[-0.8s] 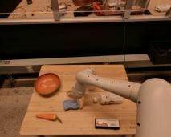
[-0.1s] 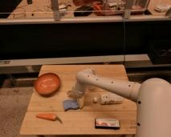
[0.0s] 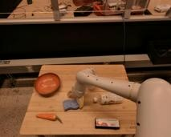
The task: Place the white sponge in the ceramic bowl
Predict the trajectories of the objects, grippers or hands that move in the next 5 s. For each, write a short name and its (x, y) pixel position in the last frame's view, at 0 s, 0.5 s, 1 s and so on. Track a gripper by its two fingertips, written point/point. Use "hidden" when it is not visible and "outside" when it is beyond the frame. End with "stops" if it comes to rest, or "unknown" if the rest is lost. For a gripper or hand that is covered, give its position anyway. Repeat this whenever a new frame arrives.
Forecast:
blue sponge: (71, 105) (65, 102) (65, 101) (65, 100) (63, 99) (61, 98) (59, 96) (58, 94) (55, 91) (53, 89) (49, 86)
orange ceramic bowl: (48, 84) (48, 84) (48, 84) (48, 84) (48, 84) (48, 84) (47, 84) (47, 84) (46, 82) stops
robot's right gripper: (77, 106)/(68, 97) (75, 104)/(69, 98) (72, 101)/(71, 100) (71, 98)/(70, 97) (69, 98)/(68, 97) (67, 96)/(66, 95) (68, 97)/(64, 92) (64, 92)/(62, 90) (62, 92)/(59, 89) (59, 87)/(58, 86) (55, 84)/(54, 84)

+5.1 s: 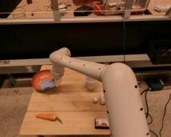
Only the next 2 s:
blue sponge: (48, 85) (47, 84) (46, 82) (45, 81) (44, 80)
robot's right gripper: (54, 84)/(54, 83) (54, 82)/(53, 81) (52, 81)/(52, 80) (51, 80)/(51, 79) (50, 79)/(50, 78)

